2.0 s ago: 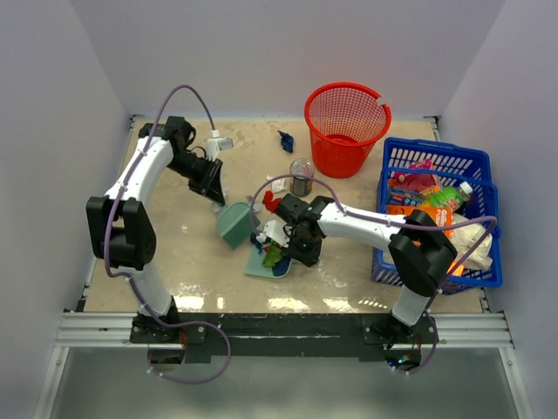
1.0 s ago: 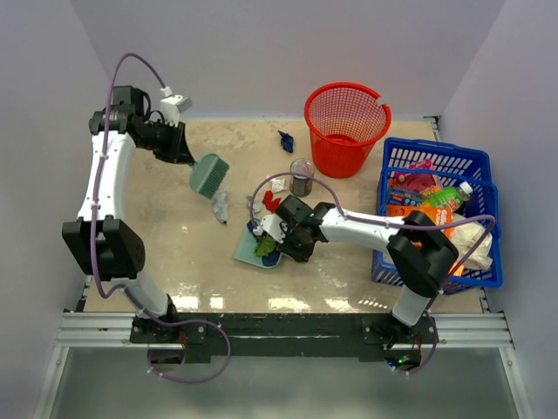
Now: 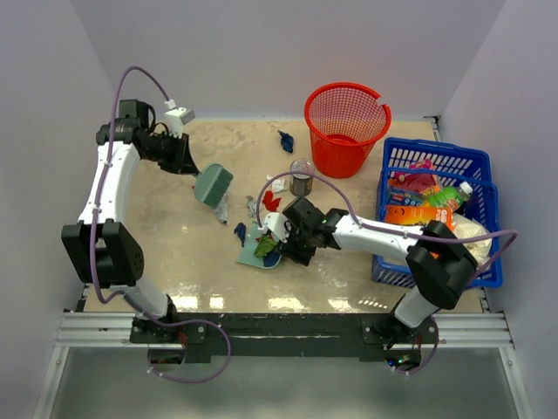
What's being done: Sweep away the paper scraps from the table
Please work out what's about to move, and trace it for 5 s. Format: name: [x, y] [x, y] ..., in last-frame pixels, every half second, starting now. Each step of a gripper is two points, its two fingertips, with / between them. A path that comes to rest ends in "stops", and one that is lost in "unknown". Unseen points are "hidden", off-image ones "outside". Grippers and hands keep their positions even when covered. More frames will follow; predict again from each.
green hand brush: [209, 182] [212, 192] [220, 206] [223, 202] [235, 206] [237, 198] [223, 164] [191, 159] [186, 184] [199, 198] [204, 200]
green dustpan: [262, 248] [261, 248] [261, 247] [260, 245] [261, 246] [261, 244] [257, 233] [247, 200] [267, 138] [312, 80] [359, 48]
green paper scrap: [265, 246] [265, 246] [263, 245] [263, 244] [264, 244] [265, 243] [261, 233] [251, 201] [270, 139] [316, 83] [360, 51]
rounded blue paper scrap: [271, 258] [271, 257] [270, 255] [270, 254] [270, 255] [271, 253] [266, 245] [256, 216] [270, 157] [311, 99] [347, 67]
narrow blue paper scrap: [241, 233] [241, 233] [241, 233] [242, 234] [249, 240] [248, 238] [245, 228] [235, 199] [254, 136] [302, 77] [344, 42]
robot's left gripper: [197, 171]/[198, 171] [200, 185]/[201, 185] [206, 195]/[207, 195] [211, 191]/[212, 191] [227, 197]/[228, 197] [227, 193]/[228, 193] [217, 158]/[218, 158] [173, 142]/[174, 143] [175, 179]/[177, 179] [186, 192]/[187, 192] [191, 196]/[192, 196]
robot's right gripper: [295, 261]/[300, 246] [298, 261]/[300, 253] [297, 259]/[299, 252] [296, 257]/[299, 250] [298, 258]/[300, 251] [296, 258]/[299, 251] [292, 250]/[295, 243] [276, 220]/[279, 213] [292, 176]/[298, 170] [326, 123]/[334, 120] [373, 93]/[382, 90]

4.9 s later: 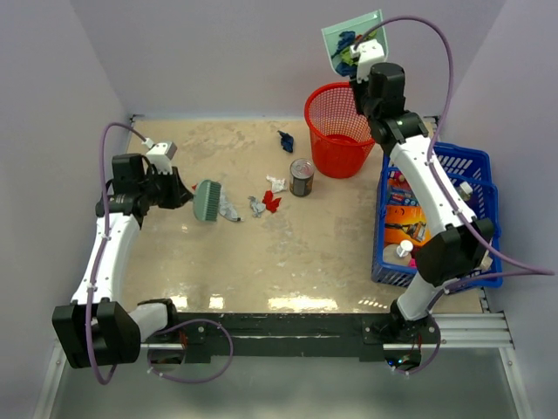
green hand brush: [203, 200] [206, 201] [207, 200] [207, 195] [209, 186] [229, 154] [258, 129] [272, 134] [262, 165] [243, 171] [232, 179]
green dustpan: [356, 45] [367, 56] [377, 71] [381, 81] [374, 65] [341, 75] [330, 131] [329, 156] [325, 161] [307, 188] [300, 230]
green paper scrap: [356, 51] [372, 51] [376, 66] [356, 112] hidden hidden hidden hidden hidden hidden hidden
rounded blue paper scrap: [347, 67] hidden hidden [348, 132] hidden hidden hidden hidden hidden hidden hidden
narrow blue paper scrap: [344, 42] hidden hidden [362, 125] hidden hidden hidden hidden hidden hidden hidden
dark blue paper scrap: [286, 141] [286, 141] [286, 141] [286, 141] [286, 141] [286, 141] [286, 141] hidden hidden [247, 203] [247, 203]
crumpled red paper scrap: [271, 202] [271, 202] [271, 202] [271, 202] [271, 202] [271, 202] [271, 202] [271, 202] [270, 207] [272, 229] [272, 238]
white paper scrap: [276, 184] [276, 184] [276, 184] [276, 184] [276, 184] [276, 184] [276, 184] [276, 184] [276, 190] [266, 211] [262, 219]
small grey paper scrap: [256, 206] [256, 206] [256, 206] [256, 206] [256, 206] [256, 206] [256, 206] [256, 206] [256, 206] [249, 219] [246, 224]
robot's left gripper: [190, 195]/[191, 195] [193, 197]/[194, 197] [193, 196]/[194, 196] [193, 190]/[194, 190] [193, 186]/[194, 186] [205, 153]/[206, 153] [245, 123]/[245, 123] [262, 131]/[263, 131] [247, 163]/[248, 163] [220, 190]/[220, 190] [217, 169]/[218, 169]
robot's right gripper: [363, 94]/[372, 91] [386, 95]/[394, 90] [404, 102]/[409, 94] [411, 104]/[413, 96] [409, 91]/[415, 83] [363, 113]/[370, 107] [354, 171]/[361, 165] [360, 191]/[366, 185] [354, 195]/[360, 189] [346, 195]/[351, 189] [340, 245]/[342, 237]

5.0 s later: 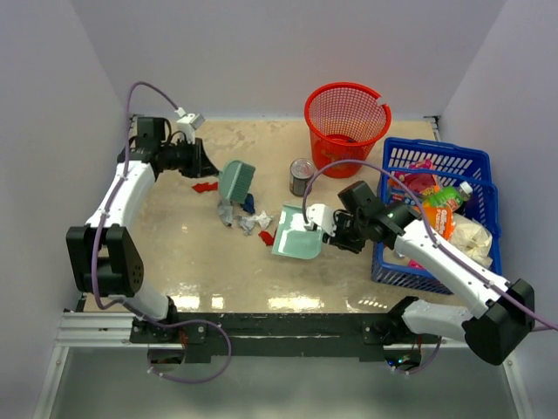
green hand brush: [232, 180] [247, 203] [254, 185] [250, 171] [230, 182] [249, 206] [266, 218] [241, 218] [245, 232] [262, 247] [244, 246]
green dustpan: [300, 233] [309, 243] [311, 243] [316, 245] [316, 247] [313, 247] [311, 249] [316, 256] [315, 262] [311, 265] [311, 265]
dark blue paper scrap: [247, 203] hidden [239, 194] [233, 184] [235, 184] hidden hidden [235, 184] hidden hidden hidden
crumpled red paper scrap: [272, 238] [272, 238] [272, 238] [272, 238] [272, 238] [279, 242] [286, 250] [287, 253] [295, 255] [306, 258] [313, 258]
white paper scrap: [262, 219] [262, 219] [256, 204] hidden [255, 182] stops
large grey paper scrap: [226, 209] [226, 209] [226, 209] [226, 208] [226, 209] [249, 228] [271, 245] [275, 246] [283, 249] [294, 254] [300, 255]
small grey paper scrap: [246, 224] [246, 224] [246, 224] [246, 224] [246, 224] [260, 240] [275, 265] [278, 270] [282, 272] [288, 275] [288, 273]
robot's left gripper: [217, 171]/[218, 171] [235, 187]/[235, 187] [243, 177]/[244, 177] [238, 159]/[239, 160] [217, 170]/[218, 171] [238, 193]/[239, 194] [262, 208]/[263, 209] [227, 198]/[227, 199] [227, 222]/[228, 222] [263, 221]/[263, 221] [237, 219]/[237, 220]
robot's right gripper: [340, 246]/[342, 238] [347, 256]/[349, 248] [349, 257]/[351, 249] [354, 256]/[356, 248] [354, 258]/[356, 250] [351, 256]/[353, 249] [349, 258]/[350, 251] [355, 262]/[356, 255] [355, 270]/[356, 263] [349, 269]/[349, 262] [350, 270]/[351, 263]

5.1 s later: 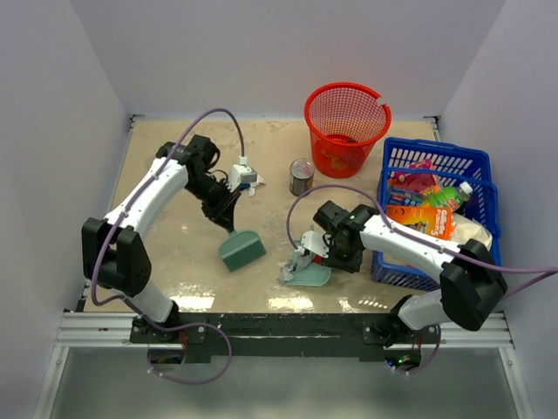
green hand brush: [240, 245] [249, 254] [255, 243] [253, 233] [235, 218] [252, 220] [289, 229] [292, 216] [296, 206] [293, 193] [276, 164]
green dustpan: [311, 265] [313, 264] [314, 264] [314, 264] [314, 264] [314, 263] [309, 260] [302, 256] [296, 253] stops
crumpled red paper scrap: [315, 258] [314, 259] [308, 261] [306, 261] [306, 261] [307, 261] [316, 262] [310, 261] [305, 262] stops
large grey paper scrap: [301, 256] [302, 254] [299, 249] [298, 248] [298, 248] [299, 249] [303, 261] [295, 257] [291, 254] stops
small grey paper scrap: [288, 273] [286, 266] [277, 244] [274, 237] [274, 237] [276, 239] [298, 255] [295, 248] [293, 245] stops
robot's left gripper: [233, 228]/[234, 229] [252, 245]/[252, 246] [255, 229]/[256, 230] [243, 215]/[243, 216] [226, 202]/[227, 203] [246, 206]/[247, 207] [284, 213]/[285, 214] [283, 198]/[284, 199] [286, 192]/[287, 192] [286, 182]/[286, 183] [259, 148]/[260, 148]
robot's right gripper: [351, 271]/[351, 263] [354, 270]/[355, 263] [354, 270]/[355, 262] [354, 270]/[354, 262] [354, 270]/[354, 262] [354, 269]/[355, 261] [349, 266]/[349, 258] [340, 265]/[341, 257] [336, 264]/[337, 257] stops

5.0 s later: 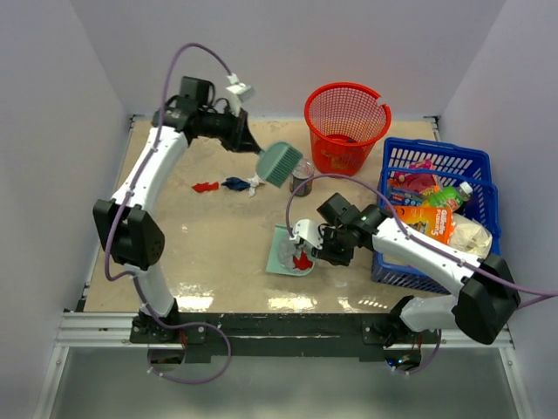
green hand brush: [275, 161] [216, 159] [215, 177] [218, 184] [219, 183] [221, 183] [222, 176] [229, 158] [238, 156] [235, 177] [226, 202]
green dustpan: [293, 251] [263, 177] [319, 68] [369, 52] [373, 69] [377, 88] [382, 77] [347, 94] [295, 150] [293, 180] [285, 201]
dark blue paper scrap: [235, 184] [235, 184] [235, 184] [235, 184] [235, 184] [235, 184] [235, 184] [235, 184] [233, 184] [225, 183] [212, 183]
crumpled red paper scrap: [302, 261] [272, 193] [318, 87] [357, 69] hidden [362, 100] hidden hidden hidden hidden hidden
long red paper scrap: [205, 187] [205, 187] [205, 187] [205, 187] [205, 187] [205, 187] [205, 187] [205, 187] [205, 187] [203, 187] [193, 188]
white paper scrap: [255, 182] hidden [255, 182] [255, 182] [255, 182] [255, 182] [255, 182] [255, 182] [251, 184] [242, 187] hidden
large grey paper scrap: [288, 253] [257, 179] [310, 66] [351, 56] [349, 59] hidden hidden hidden hidden hidden hidden
small grey paper scrap: [291, 244] [265, 165] [324, 57] [365, 33] hidden hidden hidden hidden hidden hidden hidden
robot's left gripper: [259, 148]/[260, 148] [203, 148]/[204, 149] [204, 169]/[205, 169] [206, 176]/[207, 177] [207, 175]/[208, 176] [208, 176]/[209, 176] [208, 172]/[209, 172] [207, 148]/[208, 148] [230, 154]/[231, 153] [214, 173]/[214, 173] [211, 202]/[211, 202]
robot's right gripper: [333, 263]/[334, 255] [305, 206]/[307, 198] [333, 117]/[340, 113] [382, 96]/[390, 91] [397, 106]/[403, 99] [409, 109]/[411, 101] [413, 113]/[416, 105] [386, 105]/[393, 97] [322, 198]/[327, 191] [327, 208]/[331, 201] [320, 224]/[323, 216]

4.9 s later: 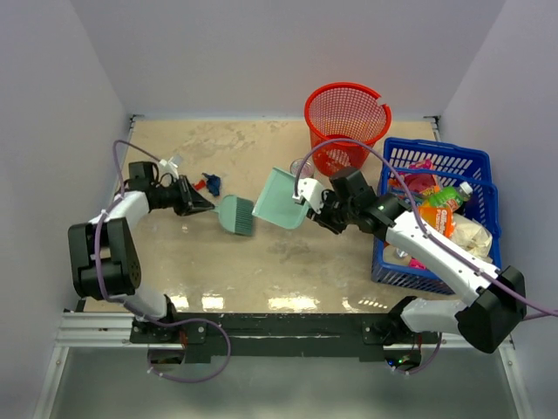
green hand brush: [231, 214] [197, 130] [204, 167] [191, 159] [172, 161] [214, 185] [229, 209] [208, 220] [246, 228] [261, 216] [238, 233]
green dustpan: [285, 200] [285, 208] [296, 234] [295, 241] [294, 243] [292, 244] [291, 245] [292, 247] stops
dark blue paper scrap: [212, 183] [213, 184] [236, 191] [247, 195] [251, 196] [261, 204] [273, 223] [268, 229] [274, 230] [296, 242] [296, 242]
long red paper scrap: [193, 188] [193, 188] [193, 188] [193, 188] [195, 190] [221, 208] [242, 235] [244, 236] [263, 244] [283, 248] [283, 248]
white paper scrap: hidden [232, 216] [232, 216] [232, 216] [232, 216] [234, 222] [253, 268] [257, 273] stops
robot's left gripper: [212, 206]/[213, 205] [181, 123]/[182, 124] [189, 158]/[190, 158] [198, 172]/[199, 173] [164, 153]/[166, 154] [203, 170]/[204, 171] [221, 189]/[222, 190] [201, 204]/[202, 205] [244, 210]/[245, 210] [247, 195]/[248, 195] [226, 220]/[227, 221]
robot's right gripper: [321, 223]/[324, 215] [321, 227]/[324, 220] [335, 245]/[336, 237] [334, 255]/[335, 247] [332, 257]/[334, 250] [327, 258]/[330, 251] [327, 259]/[330, 252] [330, 261]/[333, 254] [330, 261]/[333, 254] [335, 260]/[337, 253] [335, 260]/[338, 253]

